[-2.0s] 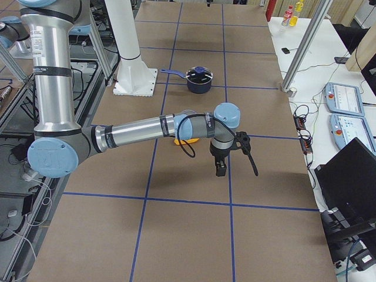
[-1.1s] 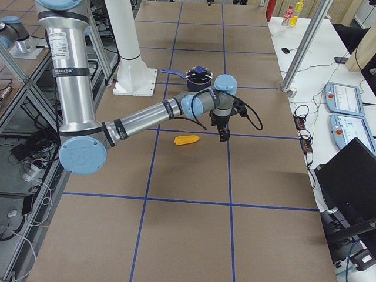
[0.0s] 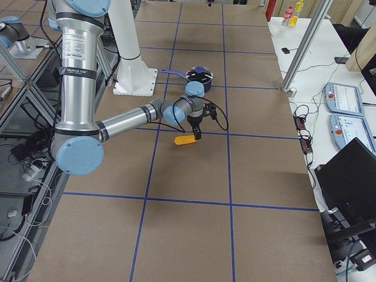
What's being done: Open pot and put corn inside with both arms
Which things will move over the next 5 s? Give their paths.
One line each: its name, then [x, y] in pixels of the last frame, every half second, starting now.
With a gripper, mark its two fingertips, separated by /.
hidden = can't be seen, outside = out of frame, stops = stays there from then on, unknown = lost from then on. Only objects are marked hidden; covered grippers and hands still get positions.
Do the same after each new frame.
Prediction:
yellow corn cob: [187, 140] [187, 140] [187, 140] [187, 140] [187, 139] [186, 139] [187, 139] [189, 139] [193, 135] [197, 132] [203, 126]
robot's left gripper: [213, 0]/[209, 5] [213, 0]/[209, 5] [212, 0]/[209, 5] [212, 1]/[209, 5] [212, 1]/[209, 5] [213, 0]/[210, 5] outside/[217, 4] outside/[218, 4] [221, 10]/[221, 15] [216, 30]/[217, 35] [210, 41]/[210, 46]
robot's right gripper: [192, 126]/[196, 139] [189, 129]/[193, 142] [184, 130]/[189, 142] [181, 133]/[186, 145] [180, 135]/[184, 145] [180, 136]/[183, 145] [181, 137]/[184, 143] [183, 138]/[186, 143] [186, 136]/[188, 142] [190, 131]/[193, 137] [198, 123]/[201, 129]

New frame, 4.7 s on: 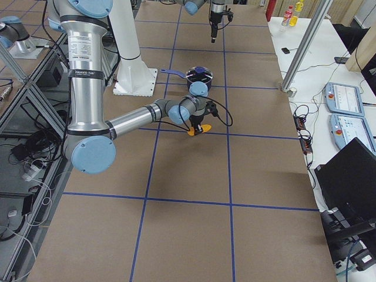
yellow corn cob: [199, 130] [206, 121] [210, 116] [210, 116] [210, 116] [210, 116] [211, 116] [211, 113] [211, 107] [211, 102] [209, 96]
glass lid with blue knob: [199, 74] [199, 74] [199, 74] [199, 74] [199, 74] [199, 74] [199, 74] [199, 73] [199, 71] [200, 69] [202, 65]
robot's left gripper: [212, 36]/[213, 42] [208, 45]/[207, 51] [205, 55]/[202, 62] [204, 61]/[201, 69] [204, 64]/[201, 71] [203, 65]/[200, 72] [201, 66]/[198, 74] [200, 69]/[197, 74] [199, 69]/[197, 73] [199, 66]/[197, 71] [204, 61]/[202, 65]
robot's right gripper: [193, 128]/[196, 134] [202, 117]/[205, 123] [204, 114]/[207, 119] [205, 114]/[207, 119] [205, 114]/[207, 119] [204, 114]/[207, 120] [204, 114]/[207, 120] [205, 115]/[207, 120] [205, 114]/[207, 120] [205, 108]/[208, 114] [204, 89]/[207, 94]

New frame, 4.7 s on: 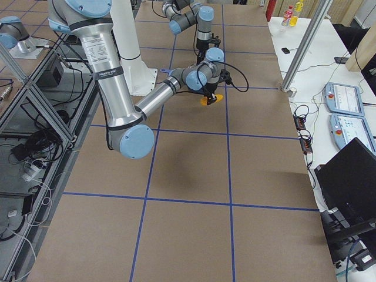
yellow corn cob: [211, 99] [206, 92] [201, 85] [196, 79] stops
glass lid with blue knob: [200, 68] [204, 63] [209, 57] [212, 52] [210, 47] [209, 43] stops
robot's left gripper: [201, 64]/[199, 69] [206, 57]/[204, 61] [210, 49]/[208, 52] [212, 45]/[209, 48] [212, 41]/[210, 44] [210, 35]/[207, 38] [209, 33]/[206, 36] [210, 34]/[207, 37] [210, 34]/[207, 37] [212, 31]/[208, 35] [219, 19]/[216, 23]
robot's right gripper: [205, 99]/[208, 104] [202, 82]/[205, 86] [197, 70]/[201, 75] [194, 65]/[200, 72] [197, 61]/[206, 70] [202, 62]/[211, 71] [205, 69]/[214, 78] [205, 72]/[215, 81] [205, 73]/[215, 82] [207, 73]/[216, 82] [217, 79]/[226, 89]

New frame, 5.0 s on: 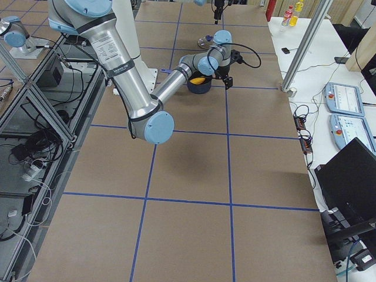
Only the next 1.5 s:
robot's left gripper: [219, 19]/[216, 23] [220, 8]/[216, 12] [218, 1]/[215, 6] [218, 1]/[215, 6]
robot's right gripper: [218, 80]/[227, 89] [230, 99]/[238, 111] [227, 132]/[233, 147] [214, 161]/[217, 179]

